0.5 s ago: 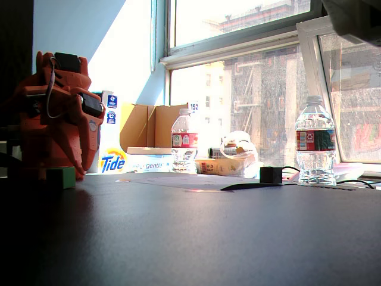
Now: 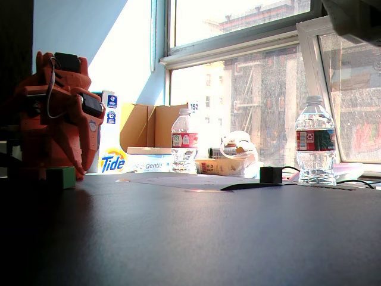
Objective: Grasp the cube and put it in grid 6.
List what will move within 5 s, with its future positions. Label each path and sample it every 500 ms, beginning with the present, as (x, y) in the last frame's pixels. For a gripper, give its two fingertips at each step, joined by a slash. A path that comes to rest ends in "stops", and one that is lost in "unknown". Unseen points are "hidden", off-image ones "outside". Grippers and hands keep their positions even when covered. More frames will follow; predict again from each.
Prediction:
green cube: (61, 178) (61, 178) (61, 178) (61, 178) (61, 178) (62, 178) (67, 173) (74, 148) (165, 144) (180, 169) (178, 175)
orange robot gripper: (83, 175)/(86, 170) (87, 143)/(98, 133) (91, 111)/(110, 95) (66, 116)/(60, 117) (59, 154)/(49, 159) (60, 175)/(52, 180) (64, 172)/(60, 173) (72, 147)/(69, 147) (155, 144)/(171, 143) (168, 168)/(194, 169) (170, 148)/(217, 133)

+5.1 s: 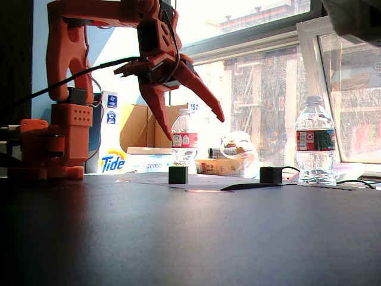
orange robot gripper: (171, 141)/(223, 122) (130, 154)/(163, 141) (88, 167)/(104, 159) (46, 180)/(44, 178) stops

